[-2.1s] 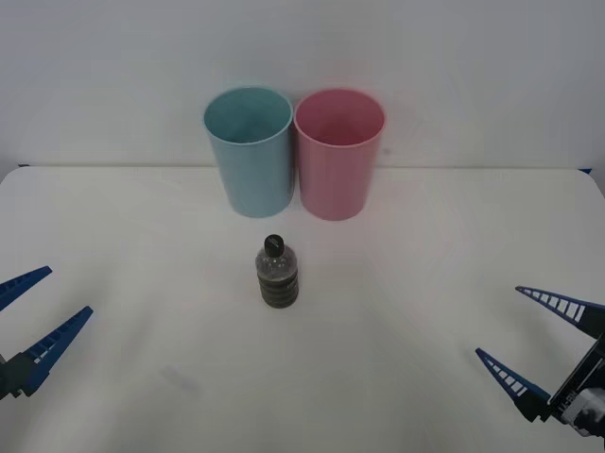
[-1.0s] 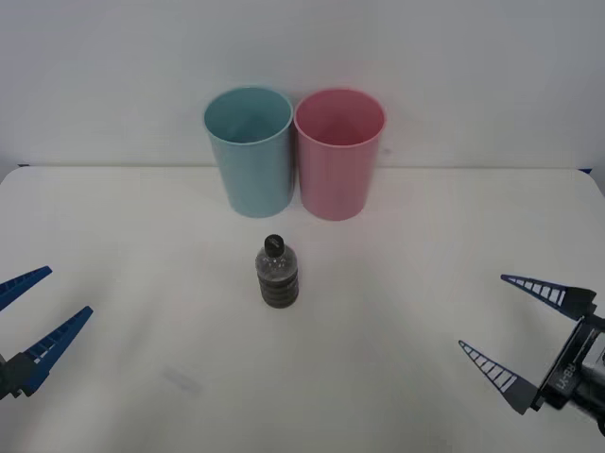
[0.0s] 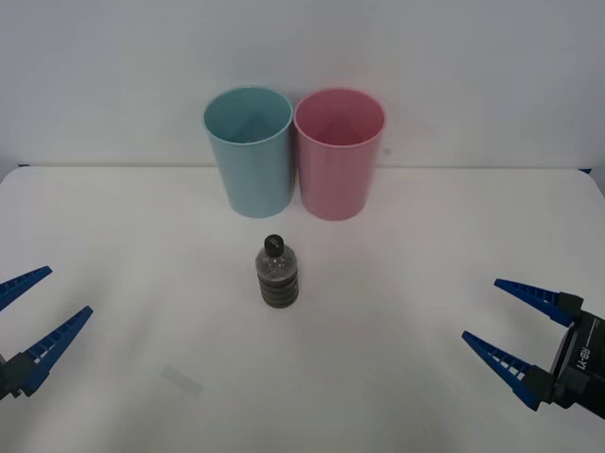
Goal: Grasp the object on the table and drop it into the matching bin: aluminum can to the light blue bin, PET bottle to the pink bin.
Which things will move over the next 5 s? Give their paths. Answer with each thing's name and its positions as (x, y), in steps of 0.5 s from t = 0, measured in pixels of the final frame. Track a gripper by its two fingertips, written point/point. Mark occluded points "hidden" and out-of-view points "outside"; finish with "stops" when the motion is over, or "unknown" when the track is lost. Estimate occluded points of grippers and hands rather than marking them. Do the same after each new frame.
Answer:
PET bottle with black cap: (277, 274) (277, 274) (277, 274) (277, 274) (277, 274) (277, 274) (277, 274) (276, 275) (277, 277) (290, 279) (312, 268)
robot's right gripper: (469, 332)/(498, 284) (432, 341)/(457, 290) (380, 334)/(403, 282) (331, 325)/(355, 274) (310, 307)/(333, 260) (275, 301)/(303, 258) (254, 299)/(285, 256) (248, 292)/(278, 253) (263, 276)/(270, 267) (274, 279)/(281, 270) (299, 273)/(306, 262)

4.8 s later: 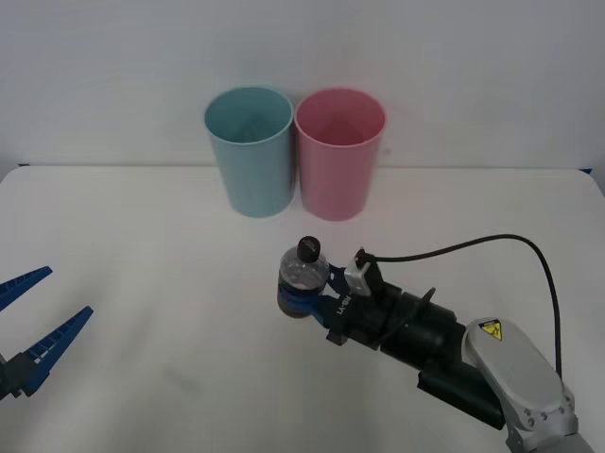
PET bottle with black cap: (302, 279) (327, 248) (332, 182) (341, 135) (351, 88) (359, 47) (349, 105) (340, 159) (337, 160) (334, 161) (332, 162)
robot's right gripper: (287, 278)/(294, 268) (309, 246)/(317, 235) (310, 179)/(319, 168) (331, 107)/(340, 98) (347, 57)/(357, 51) (339, 48)/(348, 44) (325, 53)/(358, 37) (318, 67)/(362, 42) (337, 120)/(379, 82) (379, 193)/(417, 141) (431, 266)/(464, 209)

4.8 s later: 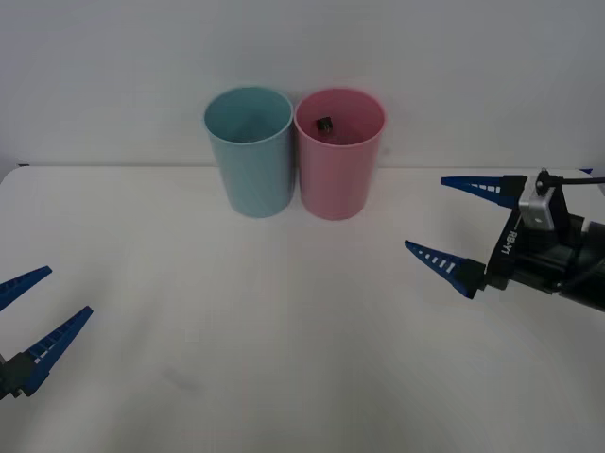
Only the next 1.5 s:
robot's right gripper: (413, 243)/(445, 186) (458, 287)/(493, 232) (504, 319)/(545, 273) (533, 318)/(577, 281)

